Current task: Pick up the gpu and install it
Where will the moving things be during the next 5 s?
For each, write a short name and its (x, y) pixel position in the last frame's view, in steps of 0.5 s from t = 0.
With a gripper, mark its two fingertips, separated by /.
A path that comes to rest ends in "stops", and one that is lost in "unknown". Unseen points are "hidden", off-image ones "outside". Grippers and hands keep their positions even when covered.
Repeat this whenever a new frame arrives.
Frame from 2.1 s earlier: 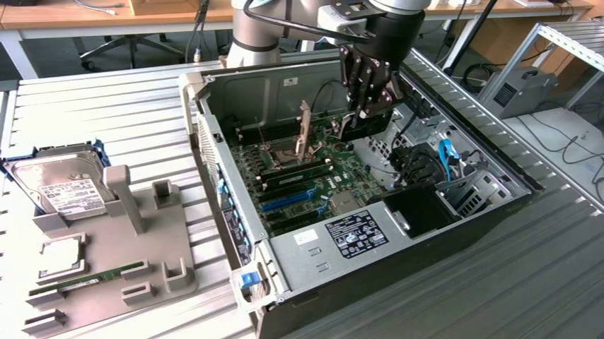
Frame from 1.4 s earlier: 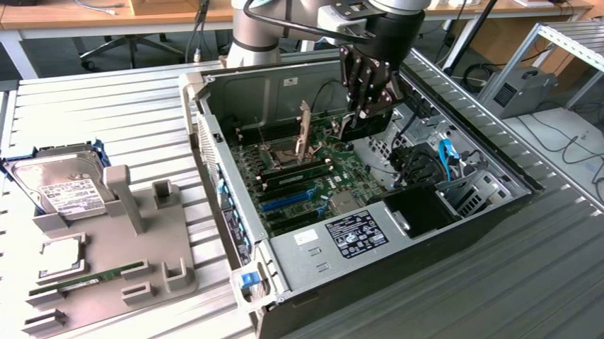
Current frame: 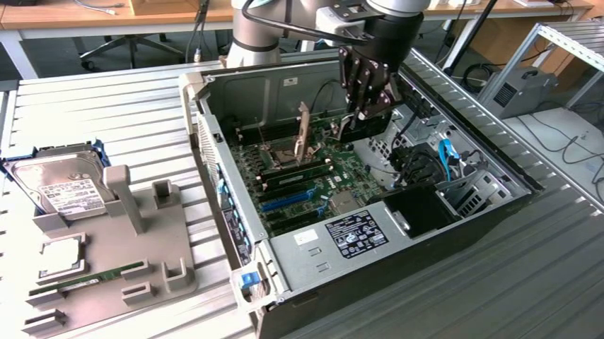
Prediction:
graphics card with metal bracket: (343, 133) (343, 134) (343, 134) (343, 135) (343, 135) (342, 136) (342, 136) (340, 137) (337, 138) (334, 139) (331, 140)
gripper: (352, 118)/(357, 125) (352, 119)/(357, 126) (352, 120)/(357, 126) (352, 120)/(357, 127) (352, 121)/(357, 128) (352, 122)/(357, 129) (351, 122)/(357, 129) (349, 123)/(355, 130) (347, 124)/(352, 131) (344, 125)/(349, 132) (341, 125)/(346, 133)

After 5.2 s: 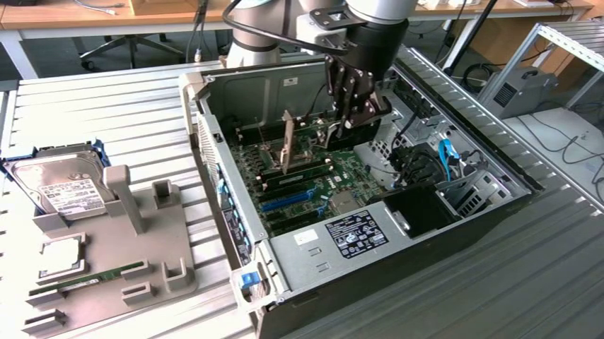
graphics card with metal bracket: (329, 140) (327, 142) (326, 144) (324, 145) (322, 147) (321, 149) (320, 151) (319, 152) (318, 154) (317, 157) (315, 159)
gripper: (339, 126)/(344, 133) (336, 127)/(342, 134) (337, 129)/(342, 137) (337, 131)/(342, 138) (332, 134)/(337, 141) (332, 134)/(337, 142) (331, 132)/(335, 140) (331, 135)/(337, 143) (328, 138)/(333, 146) (325, 140)/(330, 148) (324, 143)/(329, 151)

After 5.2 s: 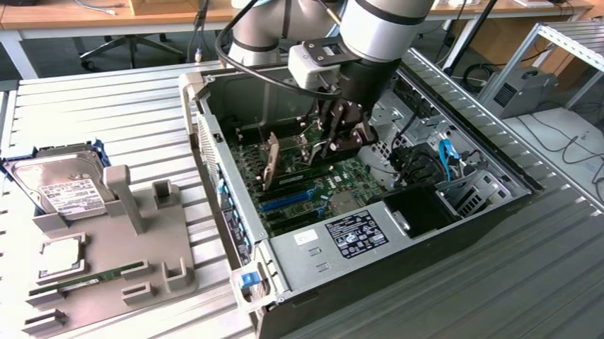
graphics card with metal bracket: (314, 160) (313, 162) (311, 164) (310, 166) (309, 168) (307, 169) (306, 170) (305, 171) stops
gripper: (324, 144)/(329, 152) (322, 147)/(327, 155) (321, 149)/(325, 157) (319, 151)/(324, 159) (319, 152)/(324, 160) (318, 154)/(323, 162) (317, 156)/(322, 164) (316, 157)/(321, 165) (314, 158)/(319, 167) stops

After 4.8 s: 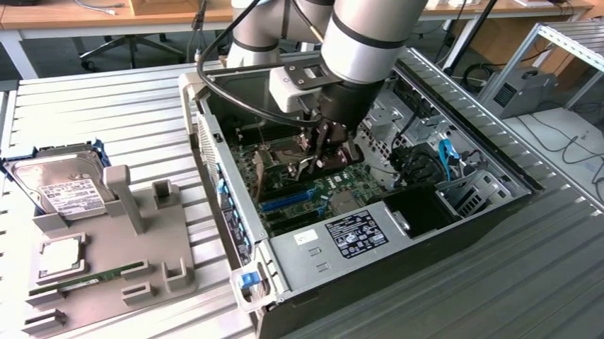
gripper: (311, 160)/(316, 168) (310, 161)/(315, 169) (309, 161)/(314, 170) (308, 162)/(313, 170) (307, 162)/(312, 171) (305, 163)/(310, 171) (304, 164)/(309, 172) stops

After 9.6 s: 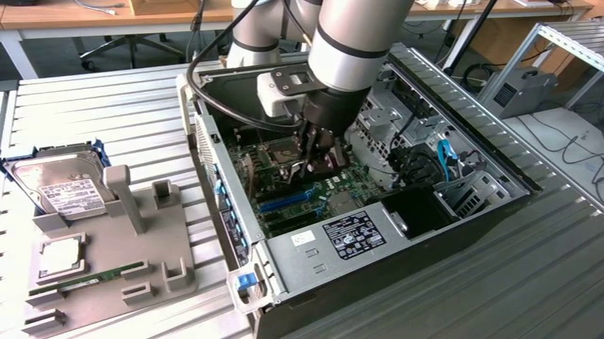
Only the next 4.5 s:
graphics card with metal bracket: (293, 178) (292, 178) (291, 179) (289, 180) (288, 182) (287, 184) stops
gripper: (304, 164)/(308, 172) (304, 165)/(308, 173) (303, 165)/(307, 173) (301, 167)/(305, 175) (299, 169)/(303, 178) (298, 171)/(302, 179) (297, 171)/(301, 179) stops

